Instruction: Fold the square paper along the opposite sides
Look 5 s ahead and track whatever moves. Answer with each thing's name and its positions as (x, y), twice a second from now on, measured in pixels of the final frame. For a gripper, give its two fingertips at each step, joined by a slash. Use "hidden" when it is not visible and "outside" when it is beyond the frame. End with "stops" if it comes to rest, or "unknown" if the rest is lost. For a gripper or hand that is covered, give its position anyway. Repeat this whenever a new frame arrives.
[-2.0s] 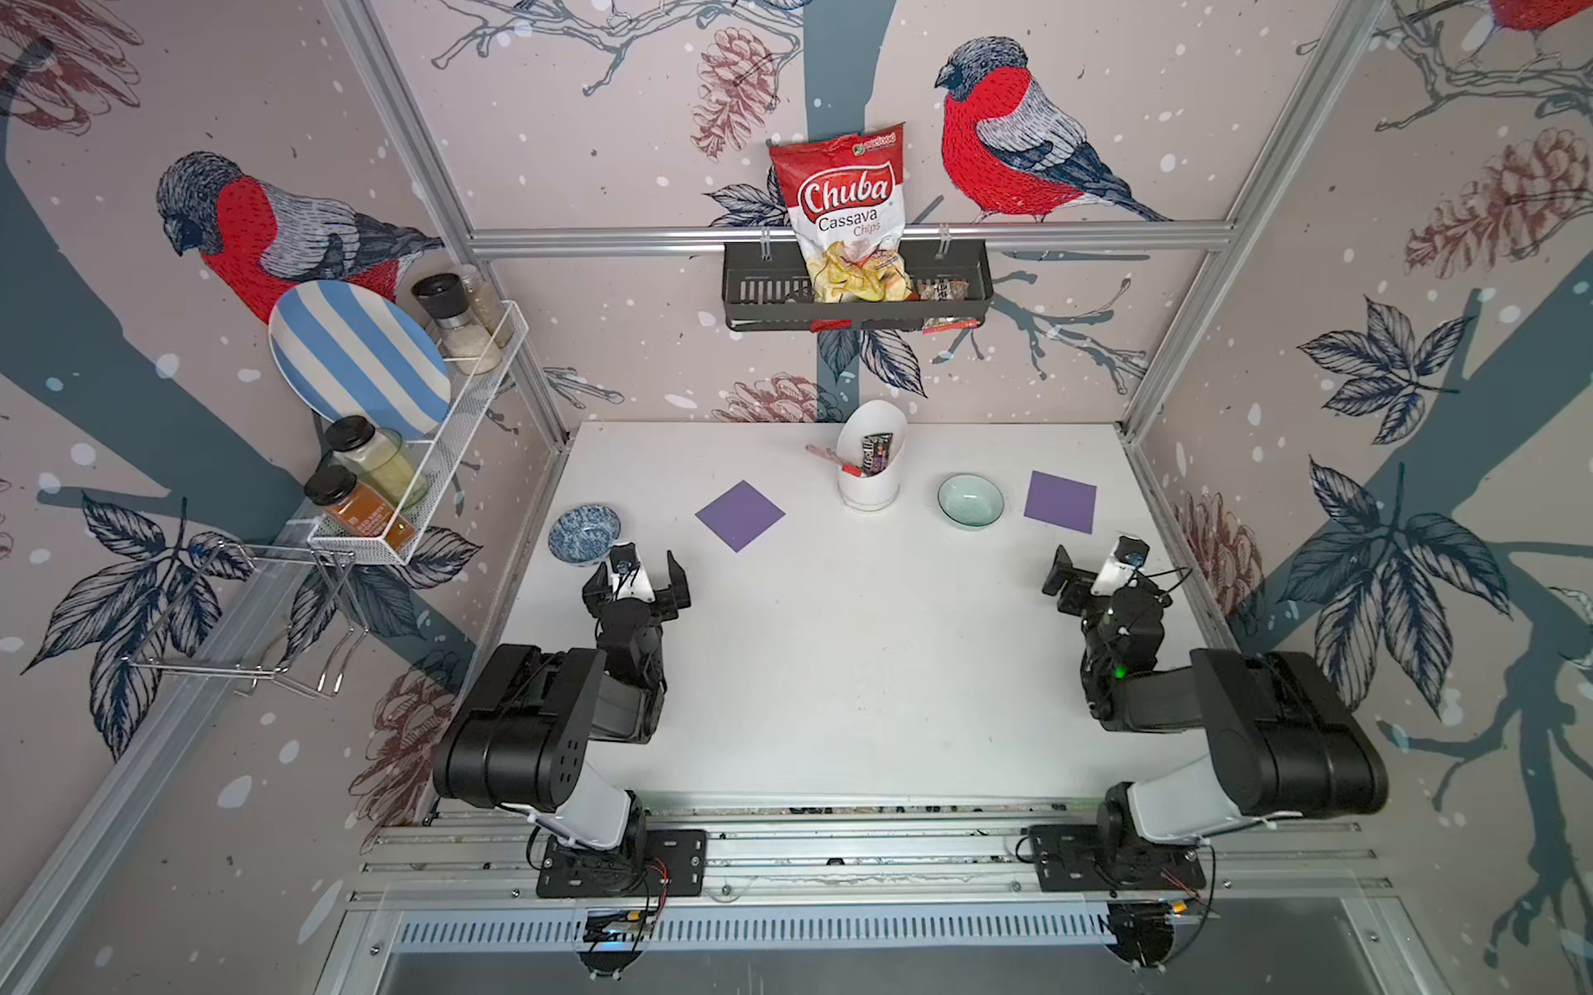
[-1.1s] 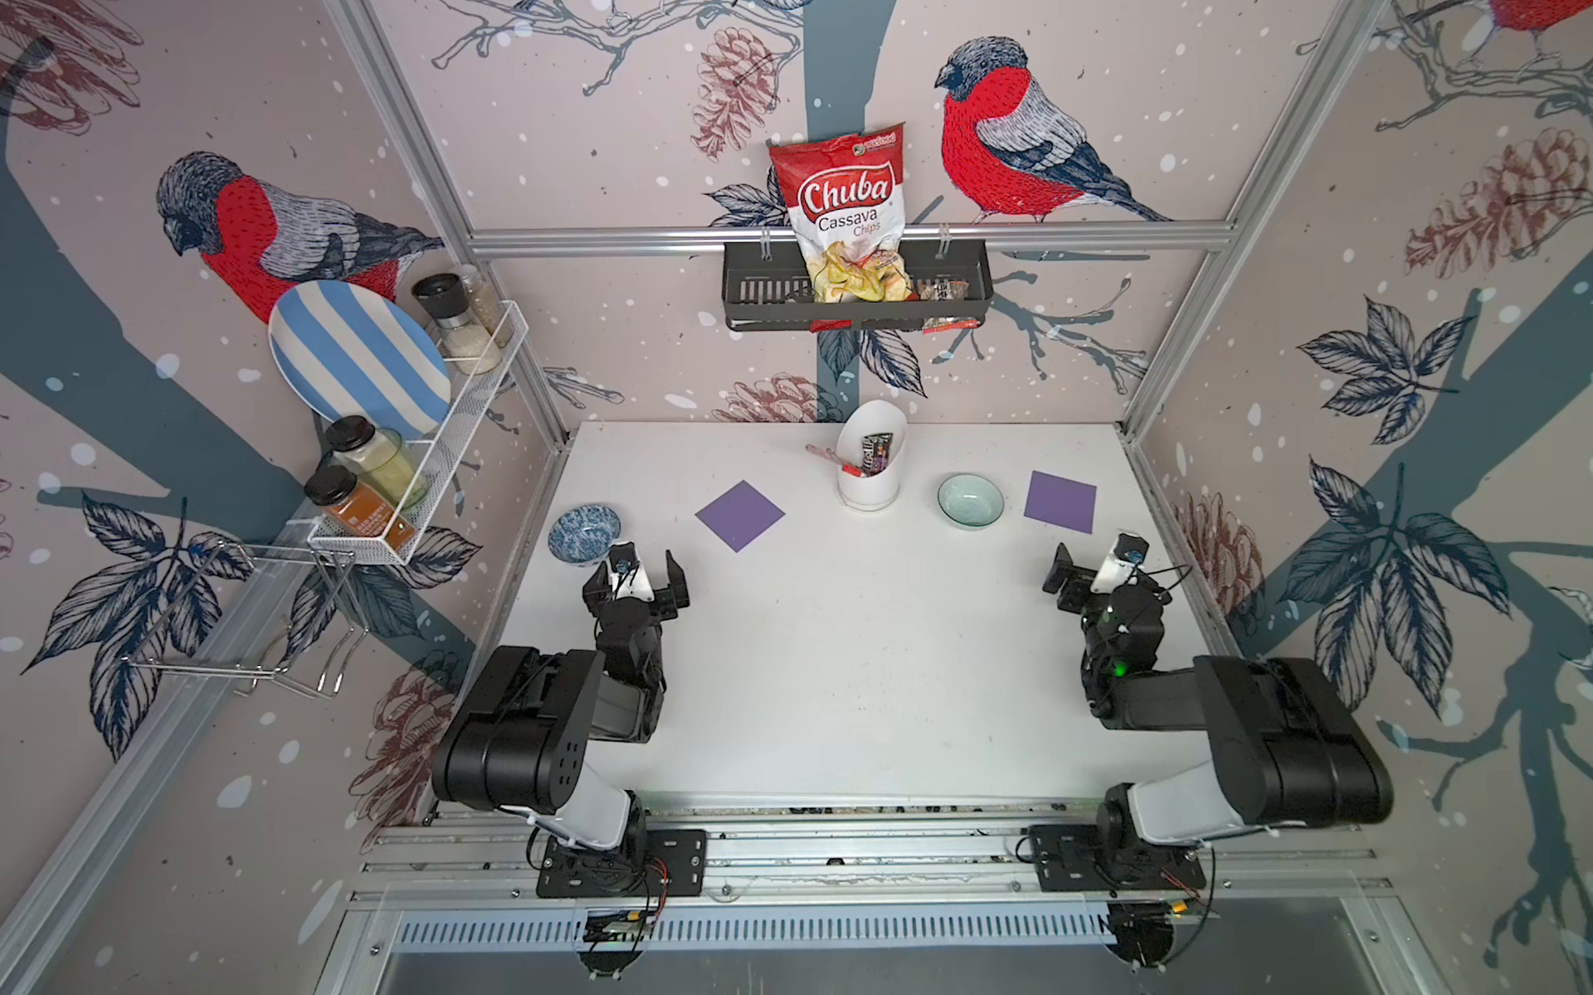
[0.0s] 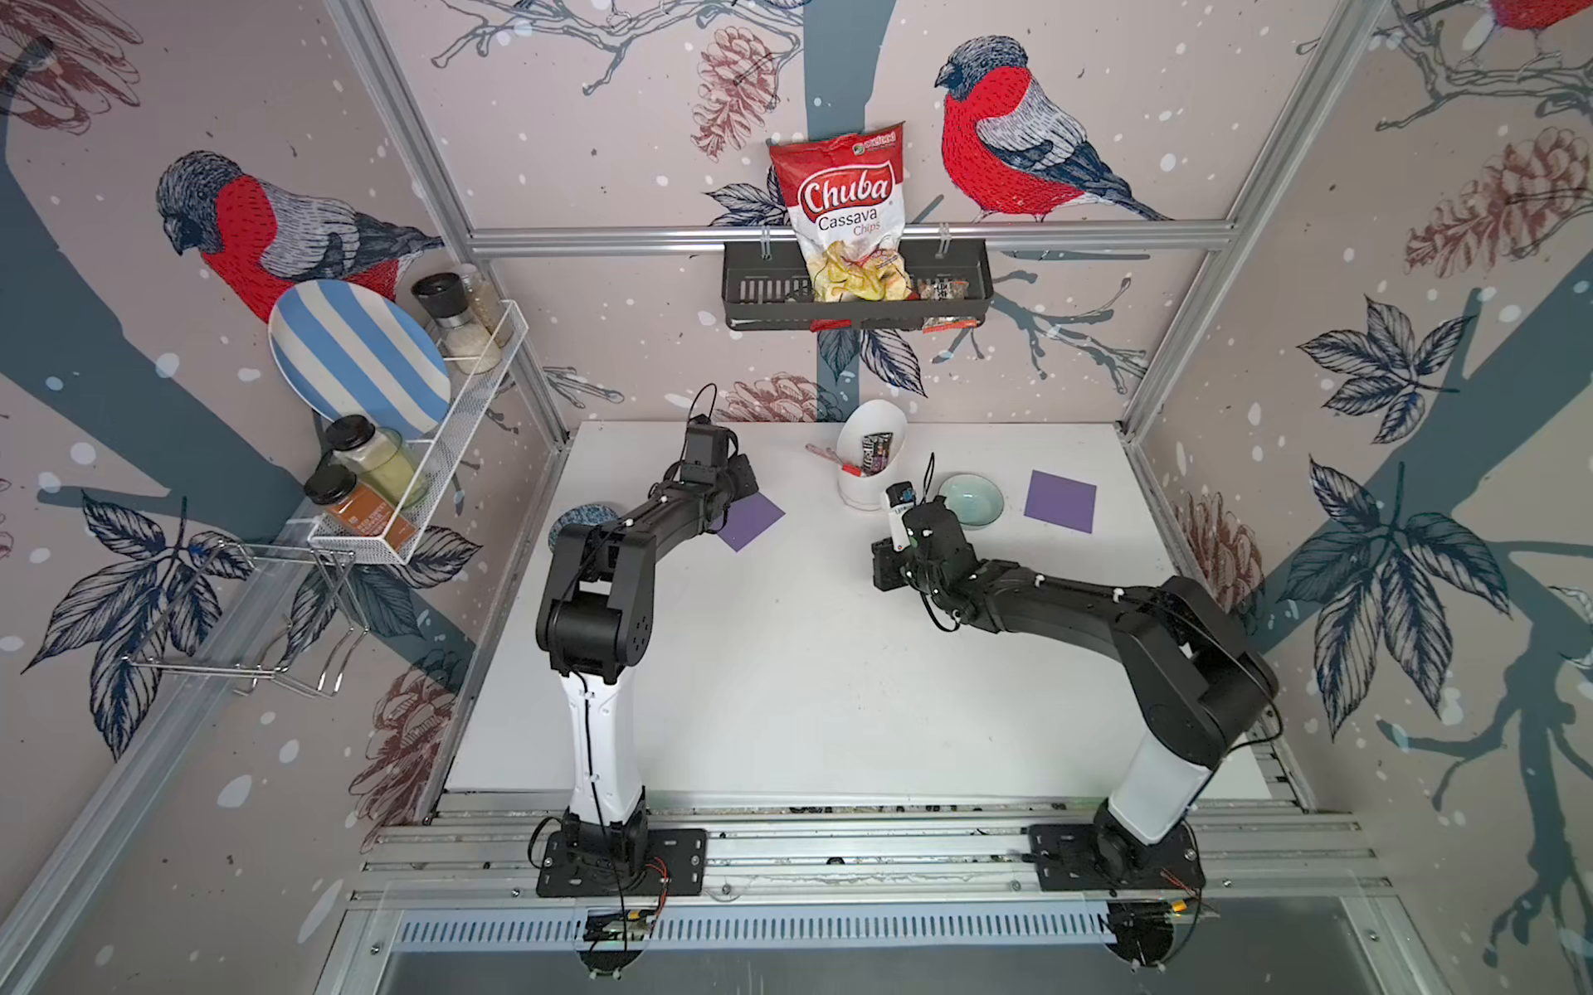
purple square paper: (739, 515) (739, 515) (745, 531) (775, 570) (826, 607) (846, 622) (846, 622) (848, 616) stops
robot's left gripper: (740, 475)/(741, 474) (741, 486)/(742, 486) (733, 503)/(734, 503) (768, 557)/(769, 557) (841, 590)/(842, 589) (861, 542)/(862, 541) (826, 614)/(827, 613) (831, 626)/(832, 626) (832, 621)/(833, 621) stops
robot's right gripper: (874, 547)/(875, 547) (868, 566)/(868, 565) (870, 575)/(870, 574) (905, 574)/(905, 574) (959, 581)/(959, 581) (951, 588)/(966, 589) (878, 568)/(909, 565) (862, 601)/(893, 591) (853, 603)/(882, 591) (845, 607)/(871, 594) (845, 606)/(860, 598)

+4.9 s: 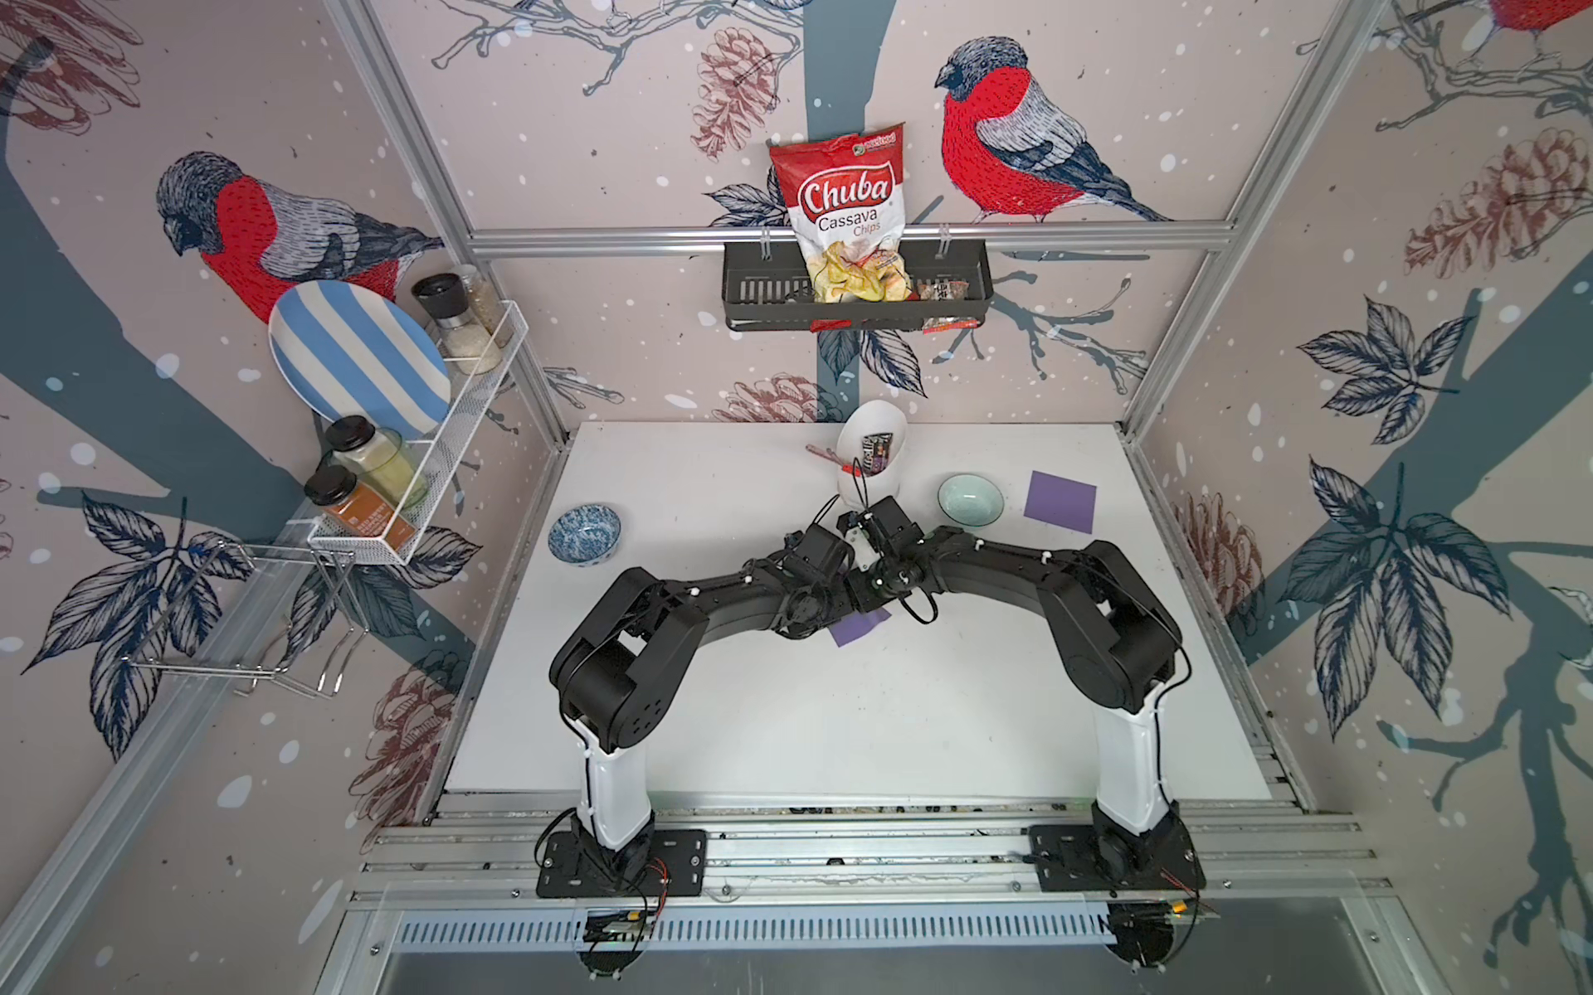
purple square paper: (841, 607) (836, 612) (845, 629) (850, 590) (897, 514) (905, 498) (895, 500) stops
robot's left gripper: (832, 613)/(833, 612) (819, 594)/(820, 594) (785, 510)/(786, 510) (702, 501)/(767, 494) (766, 468)/(821, 490) (833, 466)/(862, 511) (853, 464)/(865, 505) (859, 473)/(863, 494) (859, 481)/(861, 490) stops
robot's right gripper: (847, 606)/(863, 597) (840, 608)/(853, 602) (849, 619)/(860, 615) (848, 586)/(857, 583) (916, 502)/(922, 499) (928, 488)/(932, 478) (912, 502)/(914, 489) (908, 497)/(910, 484) (905, 495)/(906, 482) (904, 499)/(906, 477) (963, 444)/(991, 434)

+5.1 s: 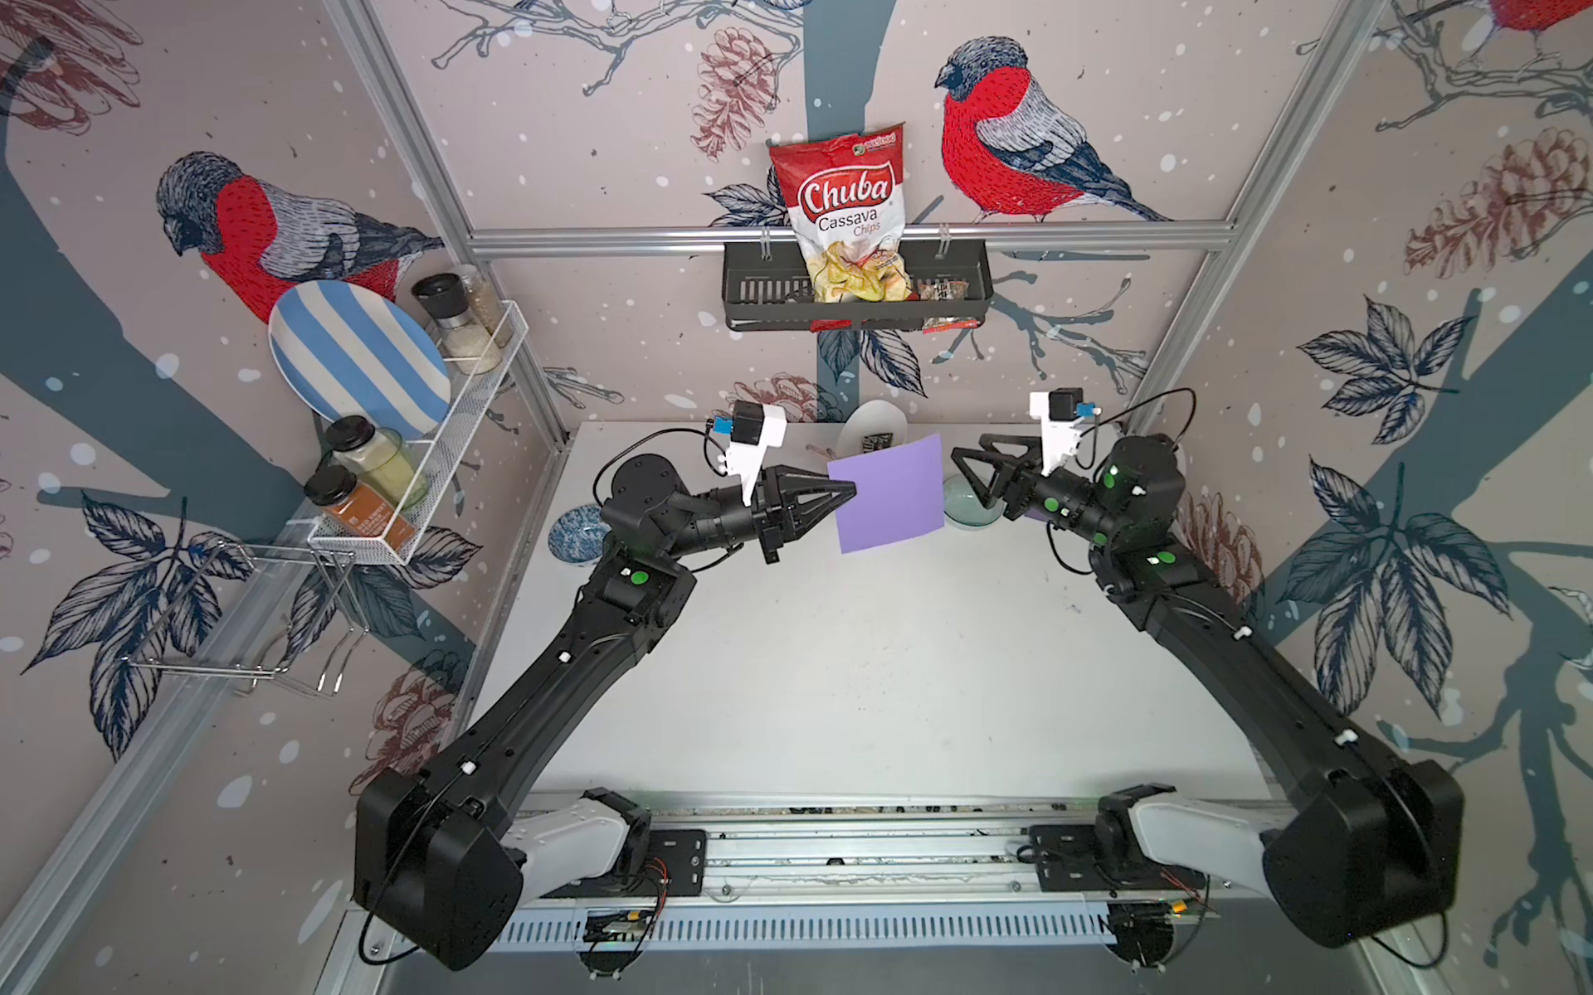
purple square paper: (889, 495) (889, 512) (884, 515) (879, 516) (872, 513) (875, 518) stops
robot's right gripper: (955, 452)/(981, 439) (929, 492)/(938, 466) (915, 511)/(920, 479) (910, 537)/(910, 497) (893, 545)/(892, 505) (876, 538)/(877, 500) (871, 540)/(871, 506) (868, 541)/(868, 510) stops

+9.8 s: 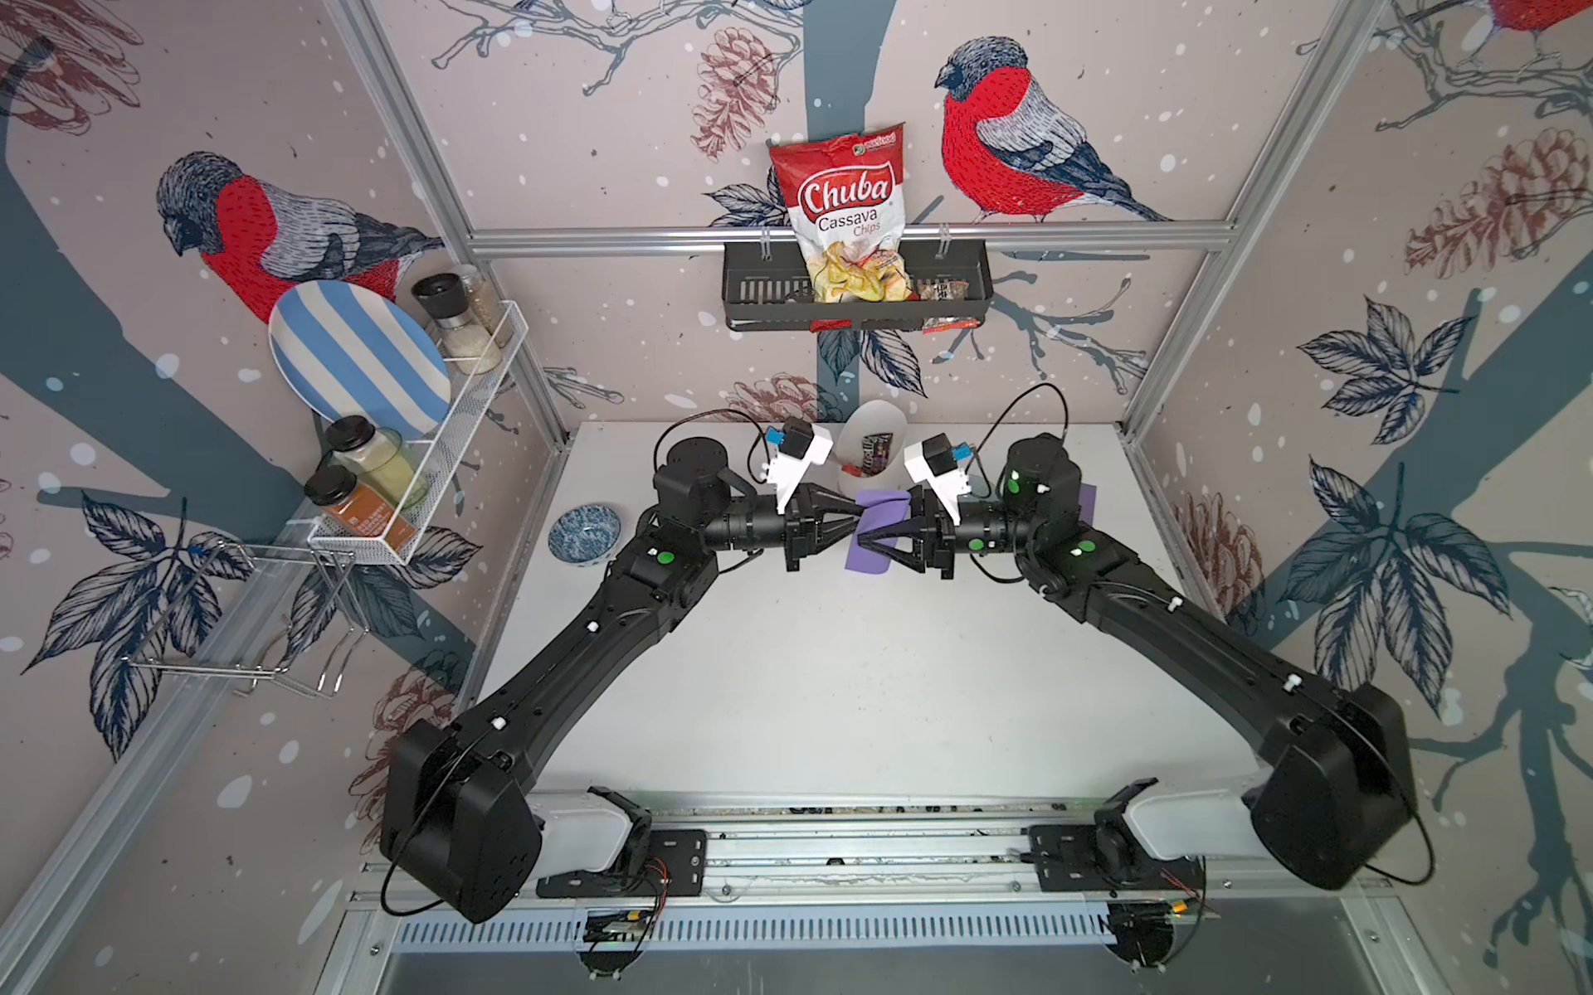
robot's left gripper: (875, 515)/(875, 516) (875, 515)/(875, 516) (875, 515)/(875, 516) (875, 515)/(875, 516) (875, 515)/(876, 516) (875, 515)/(876, 515) (871, 483)/(881, 511) (851, 483)/(863, 547) (859, 491)/(868, 546) (864, 501)/(868, 521) (866, 506)/(866, 507)

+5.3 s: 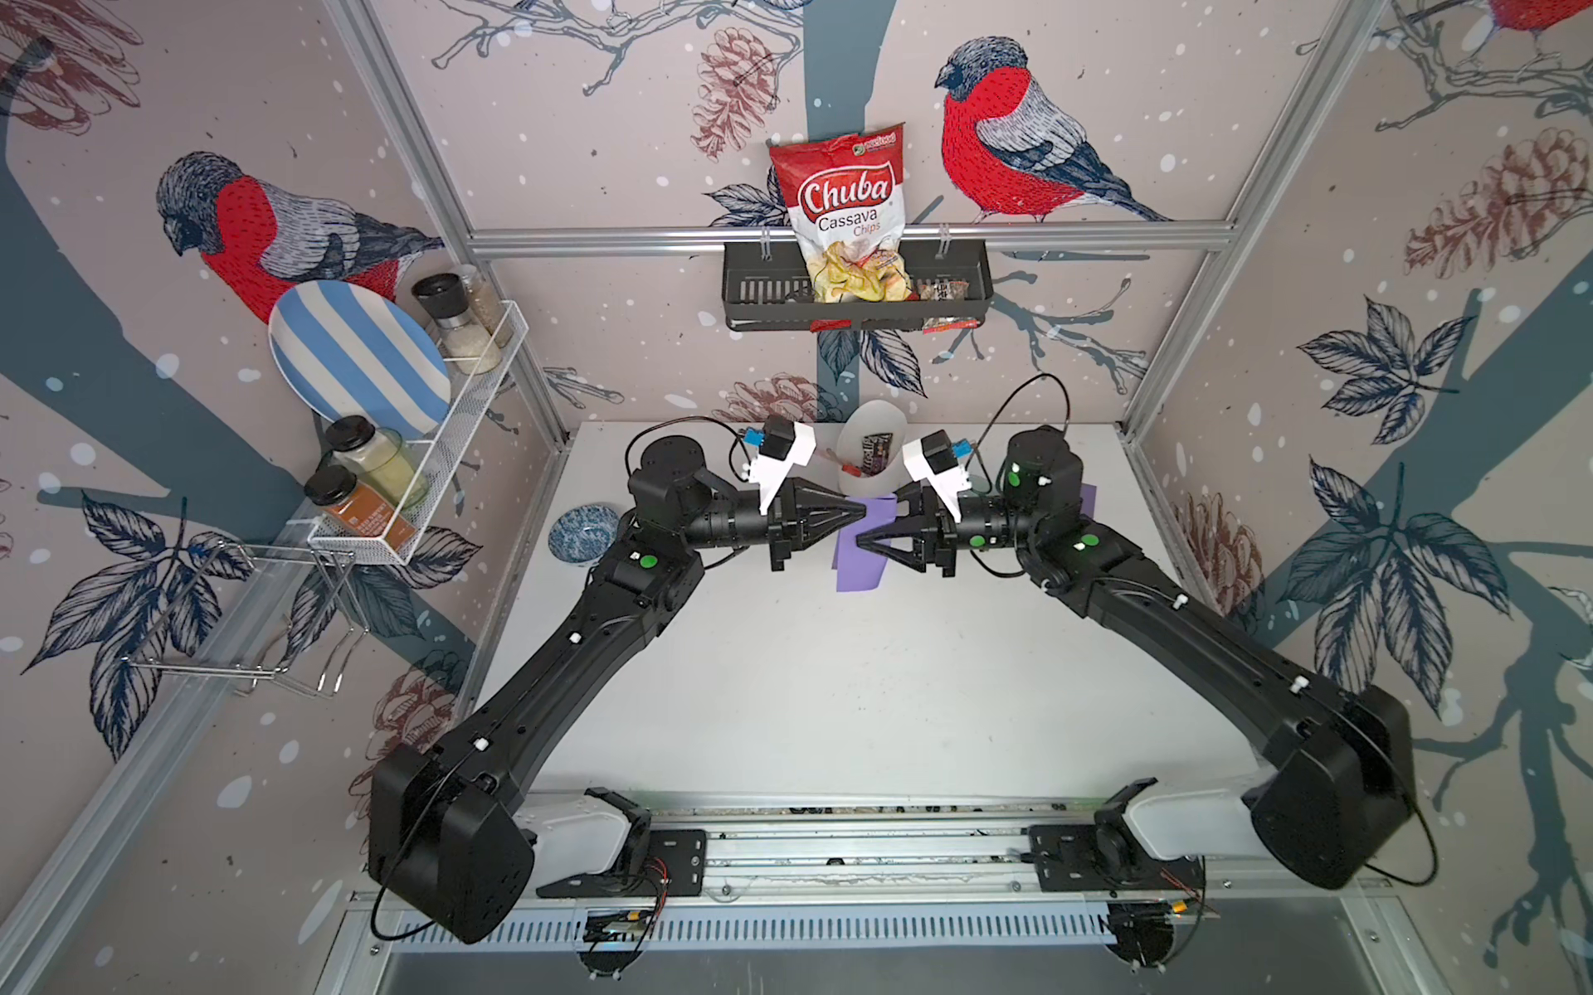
robot's right gripper: (858, 540)/(857, 517) (867, 529)/(867, 514) (870, 521)/(870, 520) (877, 519)/(877, 517) (875, 530)/(874, 516) (870, 527)/(870, 524) (871, 533)/(870, 526) (868, 536)/(868, 533) (867, 544)/(867, 544) (866, 555)/(865, 551) (864, 558)/(864, 557)

